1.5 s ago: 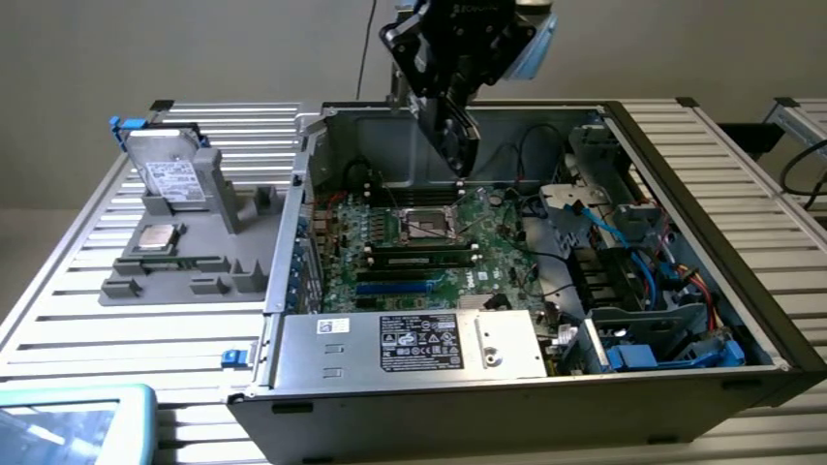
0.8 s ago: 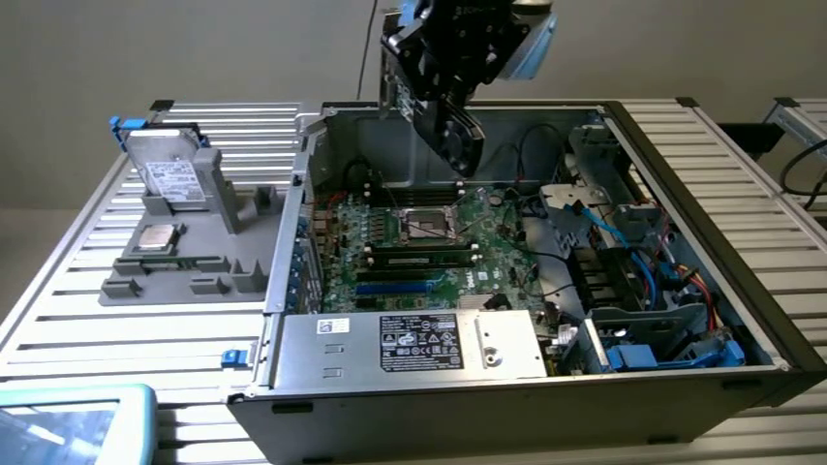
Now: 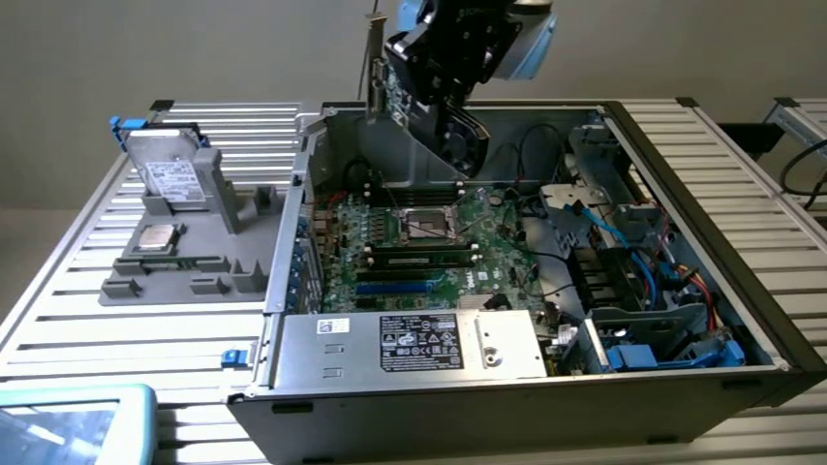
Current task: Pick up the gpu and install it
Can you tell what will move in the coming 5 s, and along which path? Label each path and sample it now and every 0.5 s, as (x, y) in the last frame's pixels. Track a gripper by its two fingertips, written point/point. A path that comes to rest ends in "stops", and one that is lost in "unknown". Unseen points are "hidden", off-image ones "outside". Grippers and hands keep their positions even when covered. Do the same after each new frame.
green and black graphics card: (437, 123) (436, 123) (436, 123) (436, 124) (435, 125) (434, 125) (436, 129) (437, 131) (439, 134) (440, 136) (441, 140)
gripper: (444, 122)/(431, 127) (443, 122)/(431, 129) (453, 122)/(441, 129) (452, 124)/(442, 131) (451, 126)/(442, 134) (451, 129)/(444, 137) (454, 131)/(448, 140) (457, 132)/(453, 142) (460, 133)/(457, 144) (462, 135)/(461, 145) (462, 137)/(463, 148)

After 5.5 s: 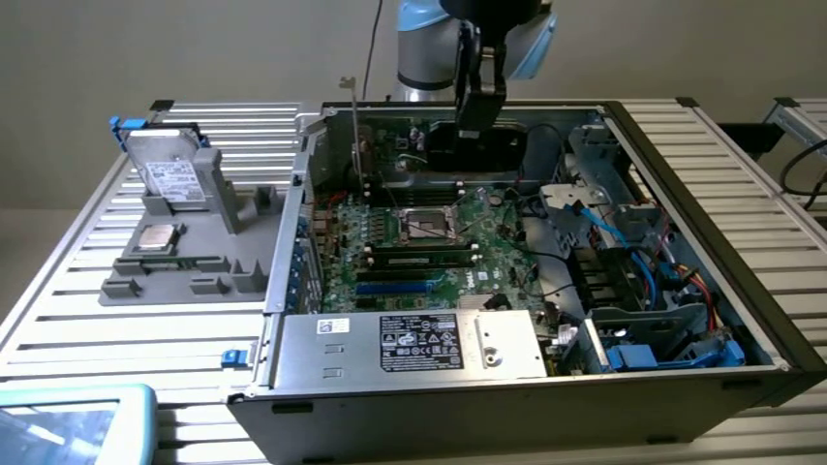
green and black graphics card: (441, 145) (438, 150) (435, 155) (432, 161) (429, 167) (425, 174) (421, 181) (413, 187) (407, 193) (405, 197) (403, 203)
gripper: (462, 140)/(463, 151) (461, 141)/(462, 151) (461, 147)/(463, 157) (456, 154)/(457, 164) (449, 162)/(451, 172) (447, 170)/(448, 180) (442, 177)/(443, 187) (432, 184)/(434, 194) (427, 187)/(428, 198) (425, 193)/(426, 203) (423, 197)/(425, 208)

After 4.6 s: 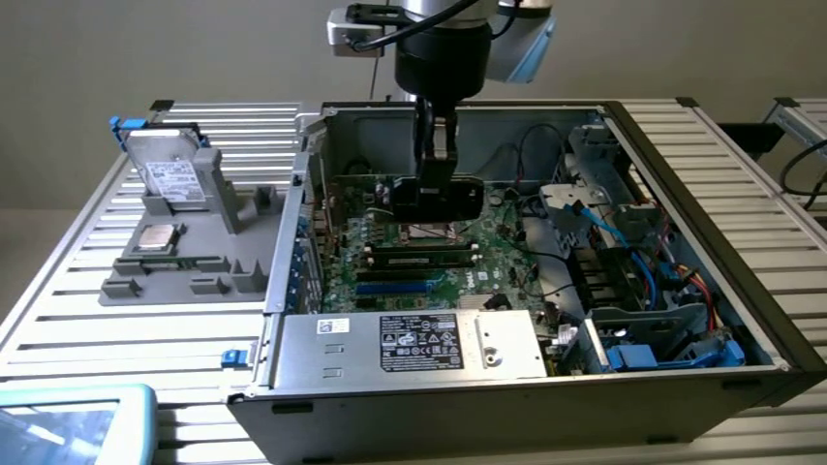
green and black graphics card: (404, 198) (403, 204) (401, 211) (400, 217) (399, 224) (398, 231) (397, 237) (396, 239) (395, 241) stops
gripper: (424, 194)/(426, 204) (423, 198)/(424, 209) (421, 204)/(423, 214) (420, 211)/(421, 221) (418, 219)/(420, 230) (418, 225)/(419, 236) (418, 230)/(419, 241) (418, 230)/(419, 242) (416, 231)/(418, 243) stops

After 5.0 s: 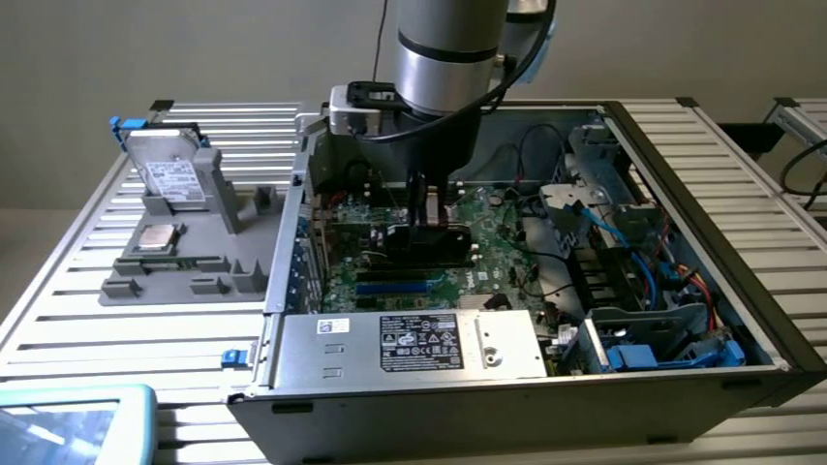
green and black graphics card: (394, 245) (393, 249) (392, 252) (391, 255) (390, 258) (390, 260) stops
gripper: (416, 238)/(417, 249) (415, 243)/(416, 254) (413, 247)/(415, 259) (413, 252)/(414, 263) (413, 252)/(413, 264) (412, 255)/(413, 266) stops

